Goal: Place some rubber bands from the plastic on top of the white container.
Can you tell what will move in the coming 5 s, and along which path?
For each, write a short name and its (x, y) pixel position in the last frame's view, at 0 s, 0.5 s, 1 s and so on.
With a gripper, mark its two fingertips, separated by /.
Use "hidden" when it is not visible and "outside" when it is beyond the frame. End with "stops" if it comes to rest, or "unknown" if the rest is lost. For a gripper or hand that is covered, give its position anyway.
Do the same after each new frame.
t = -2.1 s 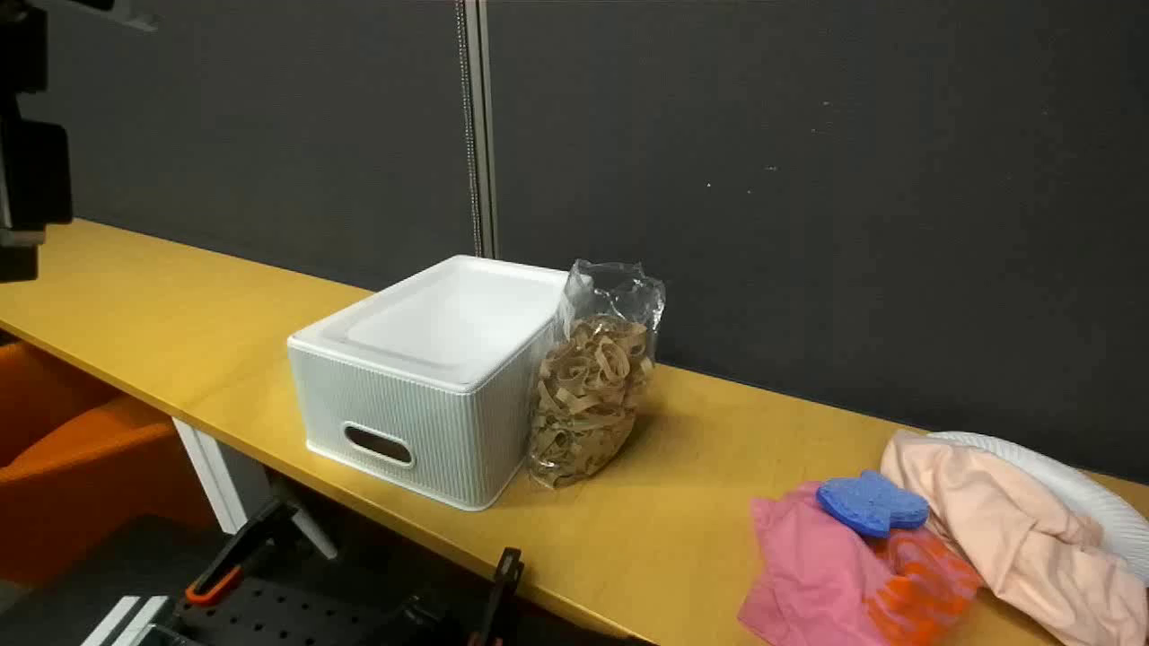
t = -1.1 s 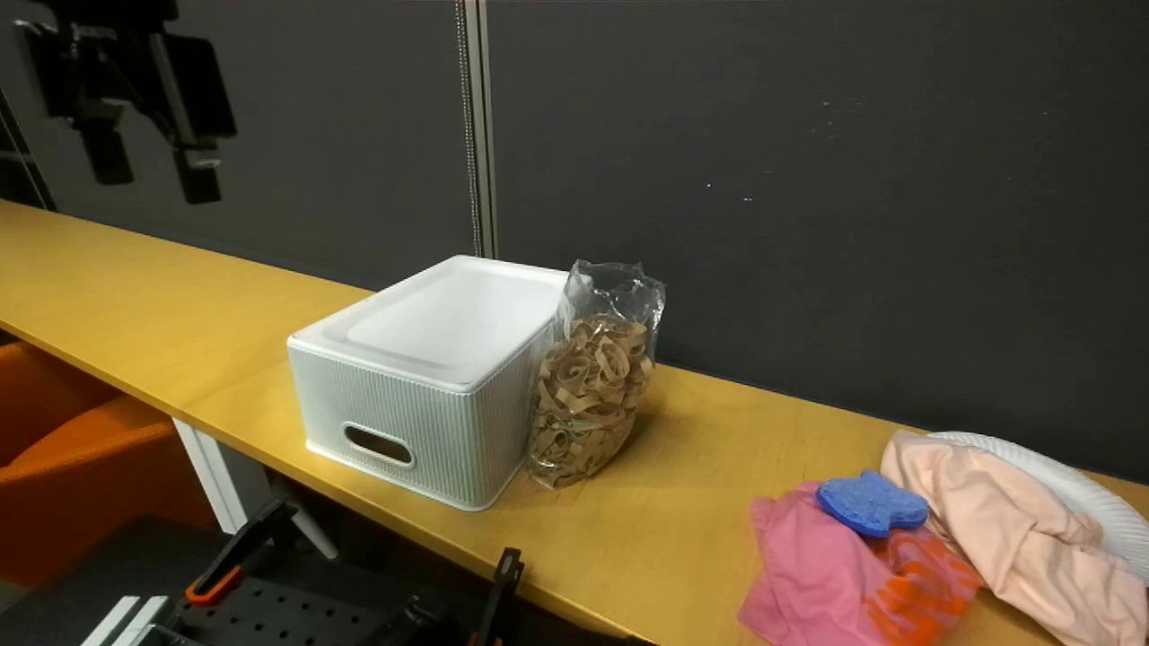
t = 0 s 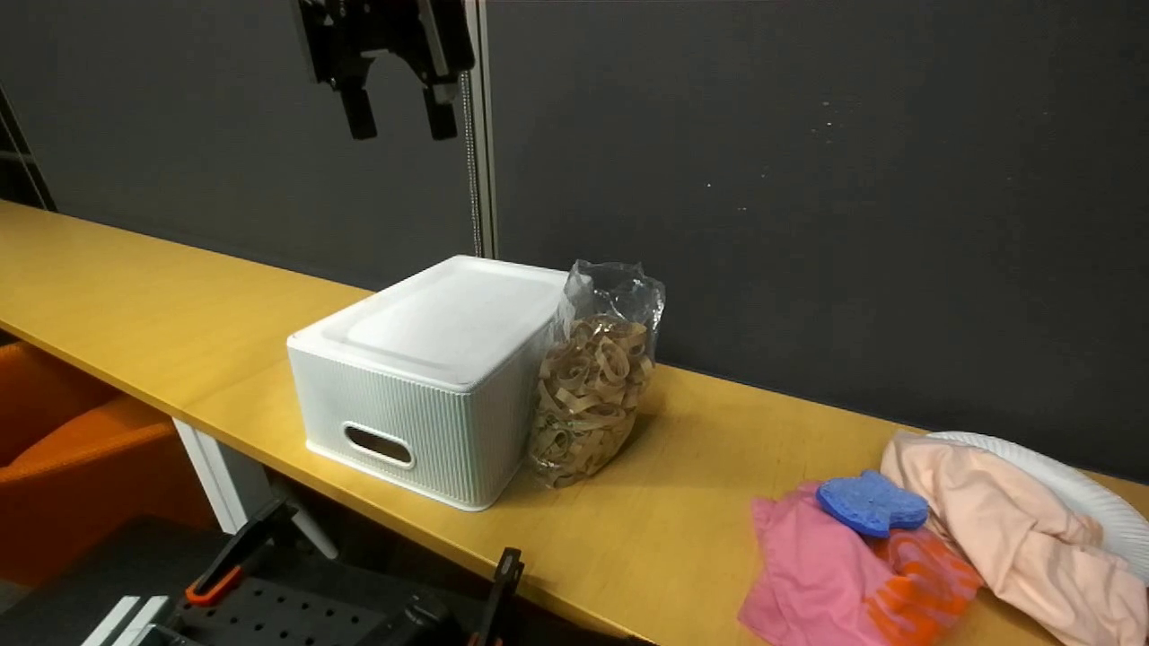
gripper: (445, 136)/(370, 138) (465, 127)/(390, 130) (576, 154)/(500, 153) (643, 221)/(572, 209) (619, 262)/(587, 250) (593, 284)/(593, 284) (609, 316)/(609, 316) (611, 343)/(610, 342) (600, 332)/(600, 331) (587, 321)/(587, 321) (591, 311)/(591, 311)

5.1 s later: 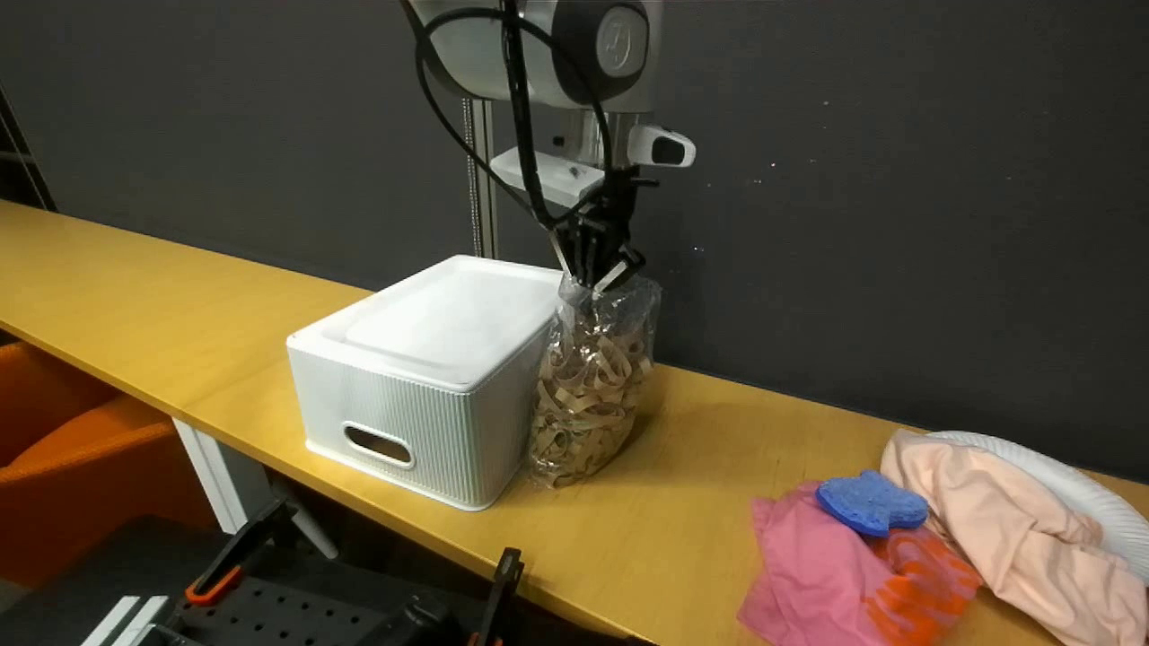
clump of tan rubber bands: (605, 350) (605, 350) (605, 350) (605, 350) (606, 356) (607, 365) (606, 359) (606, 341) (605, 323) (603, 296) (592, 260)
gripper: (591, 315)/(591, 315) (600, 333)/(599, 332) (609, 329)/(582, 316) (609, 328)/(582, 315) (633, 350)/(585, 326) (624, 379)/(593, 361) (616, 372)/(610, 369) (618, 354)/(613, 351) (620, 332)/(615, 329) (619, 303)/(614, 301) (608, 259)/(603, 256)

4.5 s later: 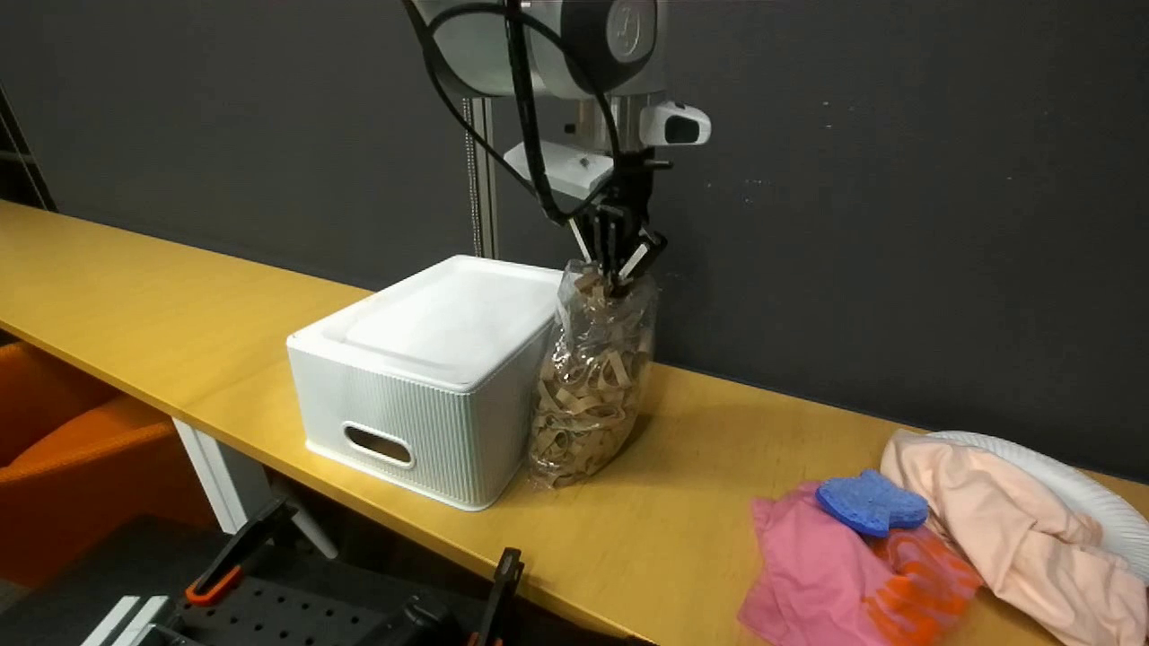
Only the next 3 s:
clump of tan rubber bands: (603, 293) (592, 258) (577, 221) (540, 195) (504, 254) (491, 284) (481, 285)
gripper: (619, 301)/(614, 298) (607, 256)/(601, 253) (586, 218)/(581, 216) (547, 181)/(542, 179) (516, 258)/(511, 256) (498, 290)/(492, 289) (495, 286)/(466, 280)

